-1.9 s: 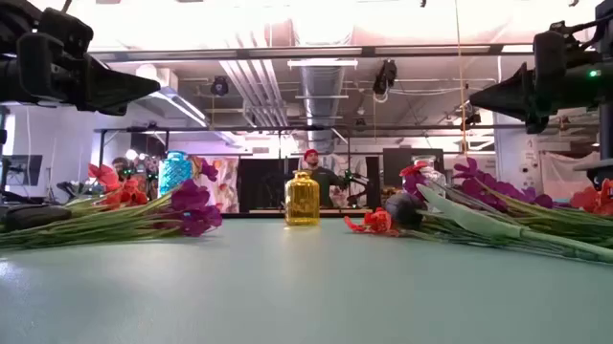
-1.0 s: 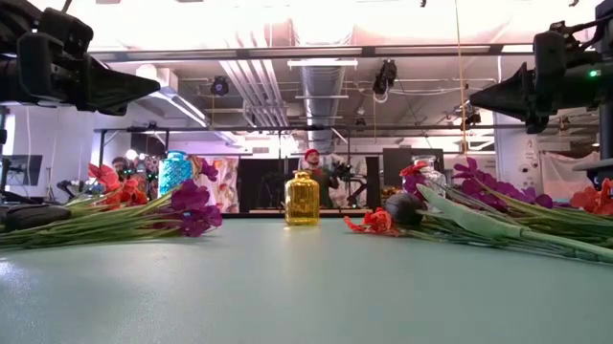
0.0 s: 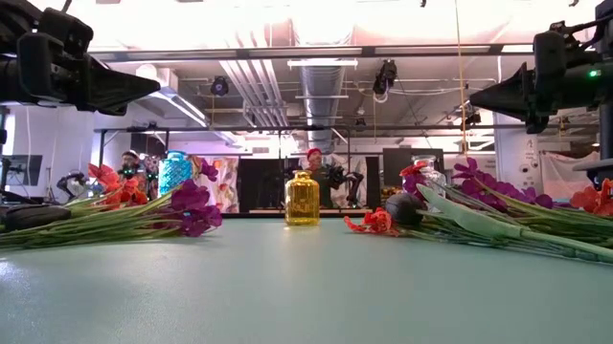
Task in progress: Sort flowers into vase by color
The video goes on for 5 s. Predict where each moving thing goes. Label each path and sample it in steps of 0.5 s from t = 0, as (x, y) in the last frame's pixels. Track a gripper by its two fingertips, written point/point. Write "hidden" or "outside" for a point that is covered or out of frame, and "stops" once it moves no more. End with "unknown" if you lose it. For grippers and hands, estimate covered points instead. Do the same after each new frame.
robot's left gripper: (156, 88)/(156, 88) (156, 66)/(156, 66) outside outside (173, 34)/(173, 34) (214, 52)/(214, 52) (247, 54)/(247, 54) (273, 72)/(273, 72) (251, 94)/(251, 94) stops
robot's right gripper: (471, 110)/(471, 111) (471, 110)/(471, 111) (471, 110)/(471, 111) (470, 103)/(470, 104) (470, 104)/(470, 105) (467, 90)/(467, 92) (429, 63)/(429, 65) (428, 91)/(429, 92) (439, 112)/(445, 116) (522, 123)/(549, 143) (593, 207)/outside

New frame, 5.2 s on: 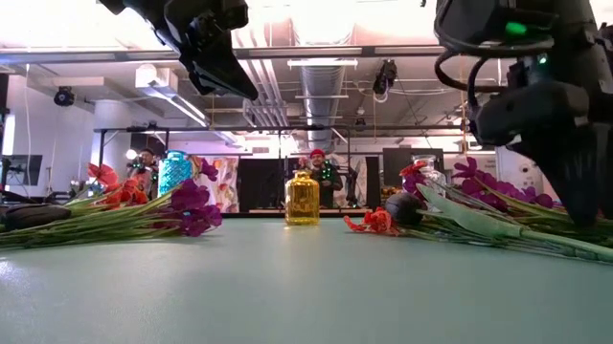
purple flower bunch: (527, 204) (527, 204) (523, 205) (517, 191) (494, 145) (451, 82) (409, 54) (366, 25) (336, 19) (322, 44) (319, 69)
black tulip with broad leaf: (479, 224) (479, 224) (478, 224) (474, 224) (465, 226) (455, 226) stops
robot's left gripper: (254, 96)/(254, 96) (254, 96)/(254, 96) (254, 96)/(254, 96) (254, 96)/(254, 96) (254, 96)/(254, 96) (255, 95)/(255, 95) (255, 95)/(255, 95) (238, 105)/(238, 105) (197, 83)/(197, 83) (177, 71)/(177, 71) (174, 72)/(174, 72)
robot's right gripper: (593, 226)/outside (573, 235)/(608, 233) (582, 250)/(605, 247) (593, 241)/(593, 241) (513, 146)/(515, 147) (452, 92)/(454, 93) (411, 20)/(412, 22) (357, 20)/(358, 22) (325, 28)/(326, 29) (314, 69)/(315, 70) (314, 87)/(315, 87)

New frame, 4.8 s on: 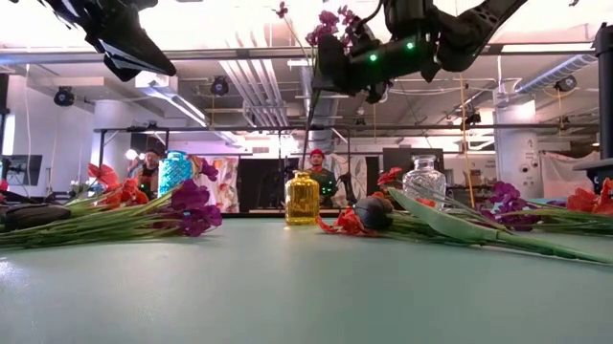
purple flower bunch: (319, 68) (319, 71) (319, 73) (318, 86) (317, 99) (321, 105) (326, 109) (330, 113) stops
robot's left gripper: (173, 71)/(173, 71) (176, 73)/(176, 73) (177, 80)/(177, 80) (181, 79)/(181, 79) (181, 80)/(181, 80) (182, 81)/(182, 81) (182, 84)/(182, 84) (174, 99)/(174, 99) (127, 108)/(127, 108) (84, 128)/(84, 128) (69, 155)/(70, 151)
robot's right gripper: (314, 84)/(315, 85) (315, 87)/(316, 88) (315, 89)/(316, 89) (314, 93)/(317, 94) (311, 105)/(323, 110) (317, 111)/(335, 118) (331, 100)/(349, 110) (340, 88)/(355, 113) (378, 111)/(395, 142) (416, 127)/(435, 157) (438, 122)/(453, 155)

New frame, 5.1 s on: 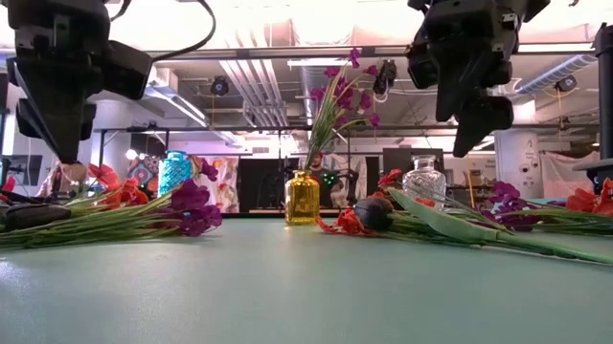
black tulip: (29, 218) (29, 218) (29, 218) (29, 218) (29, 218) (42, 216) (48, 147) hidden (132, 40) (205, 21) (181, 38)
robot's left gripper: (67, 158)/(67, 152) outside outside outside outside outside outside outside outside outside (181, 18)/(181, 18)
robot's right gripper: (441, 120)/(457, 154) (477, 103)/(489, 146) (473, 106)/(485, 147) (490, 100)/(498, 144) (486, 103)/(492, 144) (484, 105)/(488, 144) (466, 103)/(469, 140) (438, 83)/(438, 124) (415, 74)/(416, 114) (392, 61)/(396, 100) (388, 64)/(394, 100)

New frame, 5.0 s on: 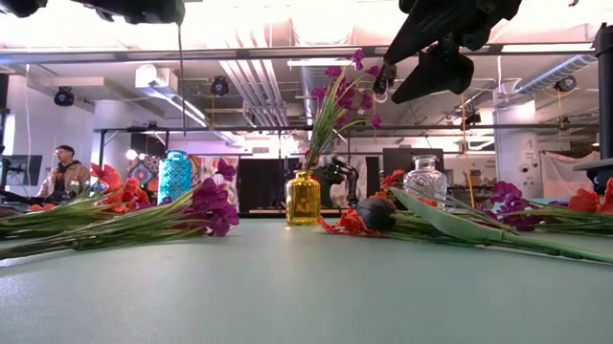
black tulip: (181, 38) (178, 50) (168, 42) (178, 48) (177, 59) (178, 75) (179, 87) (178, 101) (177, 106) (175, 111) (175, 111)
robot's left gripper: (181, 18)/(181, 18) (179, 49)/(179, 49) (170, 35)/(170, 35) (181, 39)/(181, 39) (180, 52)/(180, 52) (181, 68)/(181, 68) (181, 78)/(186, 77) (178, 85)/(191, 83) (161, 77)/(173, 69) (163, 66)/(171, 49) (135, 82)/(145, 63)
robot's right gripper: (388, 64)/(394, 100) (387, 64)/(394, 100) (380, 71)/(390, 103) (377, 73)/(390, 103) (377, 73)/(390, 103) (378, 73)/(390, 103) (376, 75)/(389, 103) (376, 75)/(390, 103) (377, 75)/(391, 104) (377, 76)/(391, 105) (390, 74)/(405, 113)

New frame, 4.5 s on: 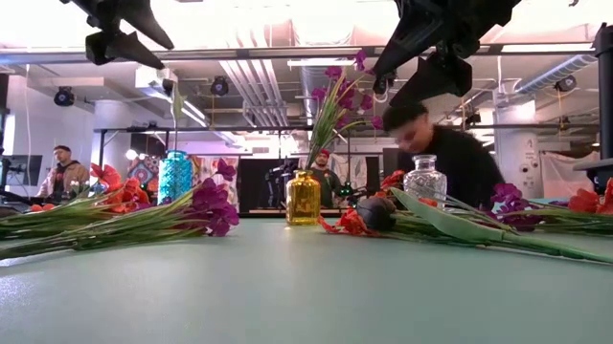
red flower bunch: (595, 201) (595, 201) (595, 201) (595, 201) (595, 201) (595, 201) (595, 201) (595, 201) (592, 199) (584, 196) (579, 132)
robot's left gripper: (163, 66)/(171, 49) (135, 82)/(145, 63) (117, 103)/(124, 83) (98, 116)/(102, 97) (24, 106)/(16, 80) outside outside outside (1, 129)/outside (2, 129)/outside (6, 128)/outside
robot's right gripper: (377, 76)/(391, 105) (390, 74)/(405, 113) (510, 134)/(548, 159) (543, 40)/(591, 91) outside outside outside outside outside outside outside

